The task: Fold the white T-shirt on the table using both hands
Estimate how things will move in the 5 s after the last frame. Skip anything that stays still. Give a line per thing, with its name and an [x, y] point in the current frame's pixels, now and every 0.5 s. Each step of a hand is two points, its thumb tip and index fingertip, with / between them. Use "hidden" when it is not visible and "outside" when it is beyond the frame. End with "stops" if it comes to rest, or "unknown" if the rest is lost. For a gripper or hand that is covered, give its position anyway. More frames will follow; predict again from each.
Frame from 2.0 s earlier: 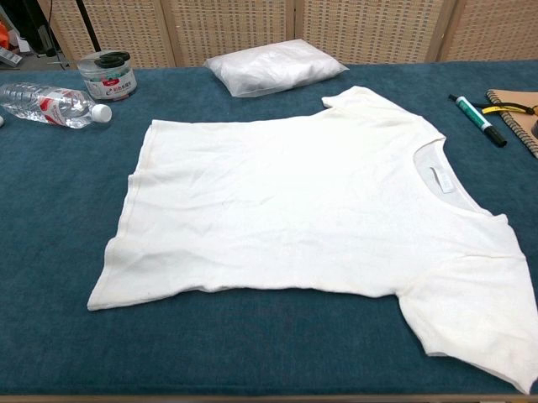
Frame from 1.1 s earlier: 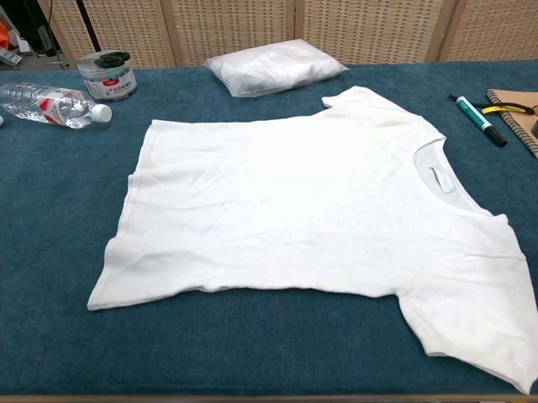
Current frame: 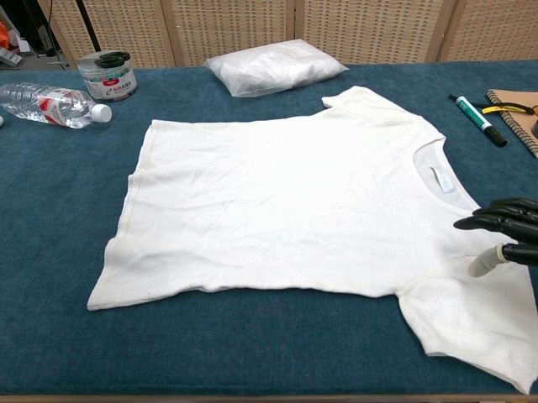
white T-shirt: [313, 215] [313, 215] [311, 213] [311, 213] [311, 212] [311, 212] [311, 212] [312, 212] [312, 212] [310, 212] [305, 228]
left robot hand: outside outside outside outside [11, 262]/[48, 214] [63, 298]/[101, 250] [91, 299]/[123, 259] [115, 289]/[134, 269] [117, 273]/[123, 275] [99, 268]/[106, 271] [63, 281]/[71, 283]
right robot hand: [536, 338]/[471, 273] [507, 333]/[447, 270] [493, 306]/[446, 269] [491, 301]/[481, 297] [494, 298]/[483, 294] [494, 298]/[484, 296] [495, 300]/[484, 296] [496, 299]/[485, 296] [496, 298]/[485, 296] [493, 305]/[481, 300] [499, 332]/[486, 326]

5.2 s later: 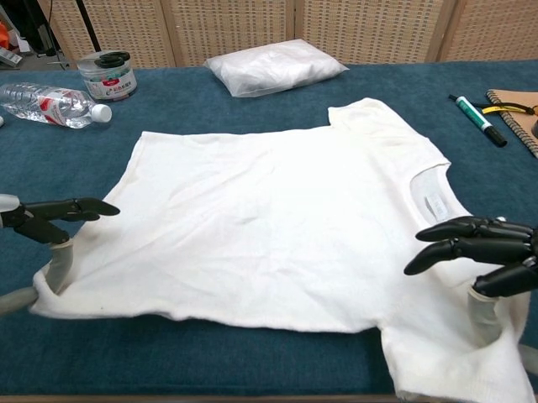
white T-shirt: [303, 238] [288, 264] [291, 213] [287, 187] [284, 177] [286, 174] [289, 170] [289, 168] [287, 170] stops
left robot hand: [44, 290]/[52, 292] [13, 329]/[24, 332] [55, 207]/[64, 209] [84, 151]/[90, 151] [109, 141]/[115, 139] [120, 148]/[127, 134] [109, 134]/[120, 84] [86, 115]/[98, 59] [74, 117]/[90, 60] [69, 124]/[92, 63] [84, 140]/[113, 86]
right robot hand: [504, 349]/[489, 342] [535, 384]/[519, 375] [491, 206]/[472, 200] [399, 124]/[391, 117] [369, 113]/[360, 105] [370, 100]/[363, 91] [376, 89]/[370, 80] [380, 90]/[375, 82] [374, 96]/[369, 67] [377, 97]/[369, 25] [472, 121]/[452, 51]

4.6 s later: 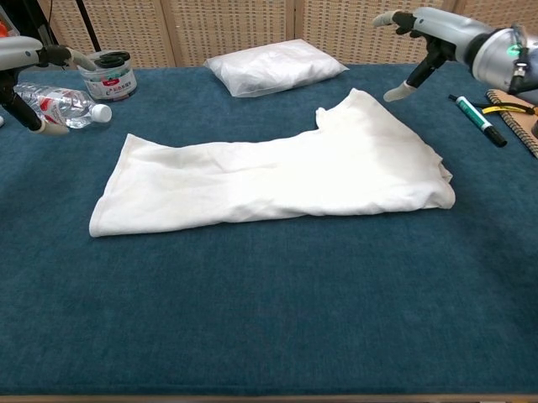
white T-shirt: [286, 171] [286, 171] [286, 171] [286, 171] [286, 171] [286, 171] [285, 171] [241, 170] [158, 169] [101, 171] [105, 169]
left robot hand: [69, 130]/[95, 68] [88, 143]/[118, 90] [115, 154]/[139, 118] [132, 162]/[147, 137] [135, 165]/[143, 146] [132, 164]/[137, 150] [129, 161]/[133, 149] [81, 153]/[84, 140] outside outside outside
right robot hand: [384, 98]/[373, 23] [494, 127]/[472, 58] [536, 136]/[523, 68] [536, 133]/[532, 63] [536, 131]/[533, 61] [536, 129]/[534, 58] outside [536, 128]/[533, 57] [536, 131]/[529, 61] [536, 130]/[532, 59] outside

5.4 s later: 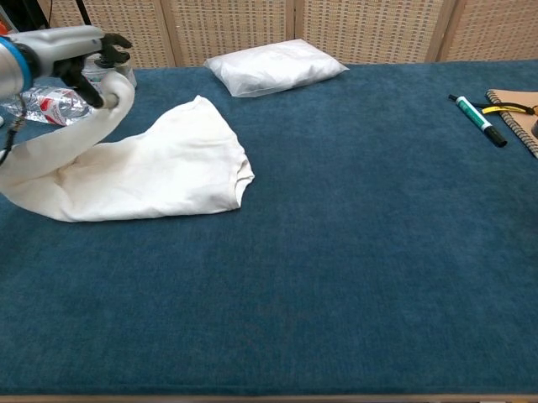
white T-shirt: [131, 164] [155, 164] [160, 165] [163, 167] stops
left robot hand: [117, 99]/[119, 86] [164, 108]/[170, 93] [183, 116]/[189, 101] [203, 126]/[213, 85] [160, 139]/[180, 93] [107, 153]/[132, 120] [107, 158]/[131, 133] [119, 154]/[134, 143] [140, 140]/[149, 137] [176, 148]/[188, 149] [211, 179]/[248, 154]

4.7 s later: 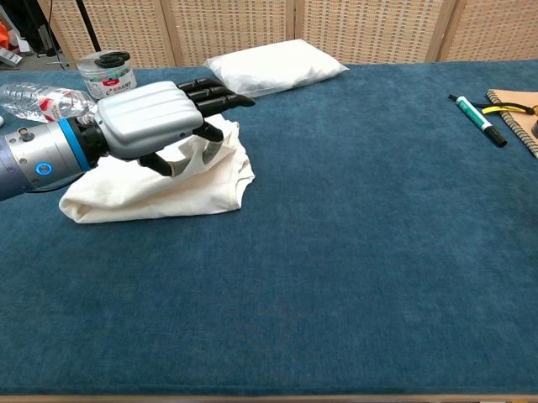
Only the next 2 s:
left robot hand: [192, 159]/[205, 162] [224, 192]/[277, 149] [236, 183]/[288, 109] [164, 96]/[172, 0] outside

